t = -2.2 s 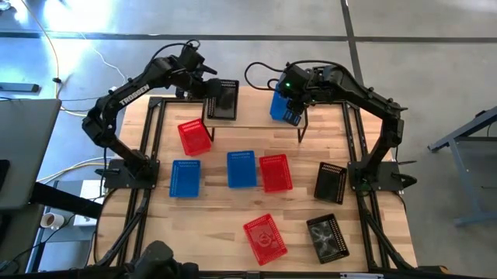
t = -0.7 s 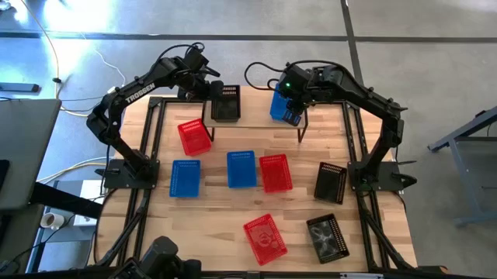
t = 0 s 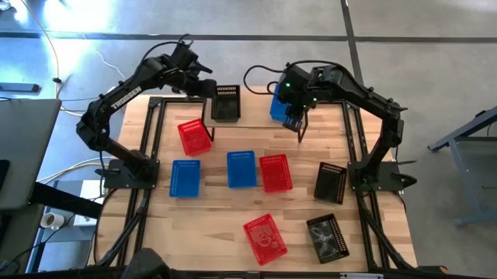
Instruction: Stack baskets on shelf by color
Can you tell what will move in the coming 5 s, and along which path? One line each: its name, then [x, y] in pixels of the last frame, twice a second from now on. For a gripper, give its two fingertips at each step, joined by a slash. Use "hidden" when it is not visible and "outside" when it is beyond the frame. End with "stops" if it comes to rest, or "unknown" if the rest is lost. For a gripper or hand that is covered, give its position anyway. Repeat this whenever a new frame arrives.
robot's left gripper: [206, 94]/[210, 94] [206, 100]/[208, 102] [206, 118]/[208, 122] [208, 119]/[209, 123] [208, 119]/[209, 123] [208, 119]/[209, 123] [208, 119]/[209, 123] [208, 119]/[210, 122] [208, 119]/[210, 122] [206, 117]/[208, 120] [205, 125]/[207, 128]
robot's right gripper: [287, 115]/[289, 109] [289, 120]/[291, 113] [285, 122]/[287, 117] [284, 120]/[287, 115] [284, 107]/[287, 101] [304, 111]/[307, 105] [294, 122]/[295, 116] [295, 124]/[296, 118] [298, 123]/[299, 117] [298, 118]/[300, 112] [295, 130]/[298, 125]

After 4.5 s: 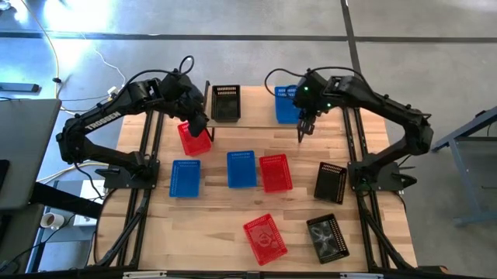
red plastic basket: [276, 173] [276, 173] [276, 173] [276, 173] [276, 173] [276, 173] [275, 173] [273, 174] [268, 171] [264, 154] [263, 130]
robot's left gripper: [206, 117]/[208, 120] [205, 125]/[207, 128] [204, 131]/[206, 134] stops
robot's right gripper: [298, 118]/[300, 112] [295, 130]/[298, 125] [292, 143]/[297, 138] [298, 164]/[303, 160] [290, 178]/[295, 174] [288, 180]/[293, 178] [286, 179]/[291, 176] [285, 178]/[285, 178] [282, 174]/[282, 174] [275, 154]/[275, 154] [276, 129]/[276, 129]

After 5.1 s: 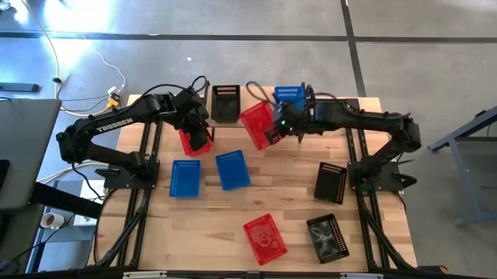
red plastic basket: [262, 125] [259, 103] [259, 103] [258, 104] stops
robot's right gripper: [277, 125]/[277, 125] [273, 109]/[273, 109] [270, 112]/[270, 112] [270, 111]/[270, 111] [271, 111]/[271, 111] [270, 113]/[270, 113] [267, 111]/[270, 111] [269, 104]/[271, 104] [265, 107]/[266, 107] [265, 104]/[265, 104] [267, 108]/[267, 108]

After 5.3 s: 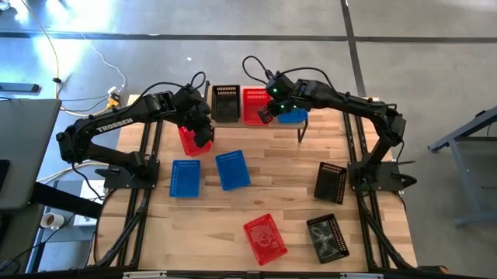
blue plastic basket: [185, 178] [185, 178] [185, 178] [185, 178] [185, 178] [185, 178] [185, 178] [185, 178] [185, 178] [189, 181] [201, 191]
robot's left gripper: [211, 128]/[212, 131] [211, 128]/[212, 131] [206, 135]/[208, 138] [202, 150]/[203, 154] [188, 172]/[187, 177] [181, 187]/[181, 192] [183, 193]/[183, 199] [180, 195]/[180, 201] [180, 196]/[181, 199] [185, 199]/[186, 199] [196, 204]/[196, 204]
robot's right gripper: [268, 108]/[268, 108] [267, 105]/[267, 105] [274, 99]/[274, 99] [284, 108]/[284, 108] [280, 122]/[280, 122] [279, 124]/[279, 124] [279, 125]/[279, 125] [279, 125]/[279, 125] [278, 125]/[278, 125] [278, 128]/[278, 127] [272, 134]/[274, 129]

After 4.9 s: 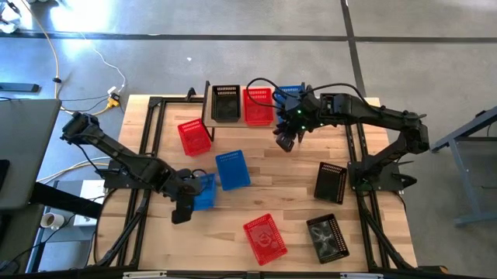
blue plastic basket: [200, 192] [204, 188] [209, 172] [213, 159] [215, 152] [217, 149] [218, 148] [219, 150] [221, 153] [227, 155] [232, 157]
robot's left gripper: [194, 204]/[194, 204] [195, 200]/[195, 200] [196, 190]/[196, 190] [201, 173]/[201, 173] [206, 168]/[206, 168] [208, 164]/[208, 164] [208, 164]/[208, 164] [208, 163]/[208, 164] [207, 171]/[205, 175] [208, 171]/[207, 177] [203, 166]/[202, 173]
robot's right gripper: [273, 132]/[276, 128] [271, 135]/[274, 130] [268, 134]/[271, 131] [261, 141]/[266, 138] [248, 144]/[253, 142] [232, 149]/[237, 147] [228, 153]/[233, 152] [230, 151]/[231, 151] [232, 150]/[232, 150] [239, 148]/[239, 148] [245, 151]/[245, 151]

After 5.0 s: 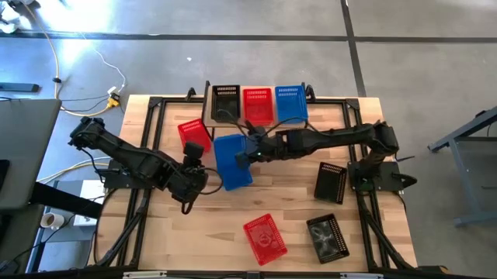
blue plastic basket: [232, 157] [250, 129] [269, 102] [280, 97] [290, 93] [301, 89] [298, 86] [299, 82] [294, 98] [294, 96] [290, 101]
robot's left gripper: [203, 166]/[202, 173] [197, 153]/[197, 160] [192, 132]/[193, 139] [188, 123]/[190, 130] [186, 117]/[188, 124] stops
robot's right gripper: [245, 151]/[245, 151] [259, 132]/[259, 132] [281, 99]/[281, 99] [295, 82]/[295, 82] [303, 77]/[303, 77] [313, 91]/[313, 91] [304, 98]/[304, 98] [311, 82]/[311, 82] [306, 96]/[306, 96] [305, 95]/[305, 95] [302, 98]/[302, 98]

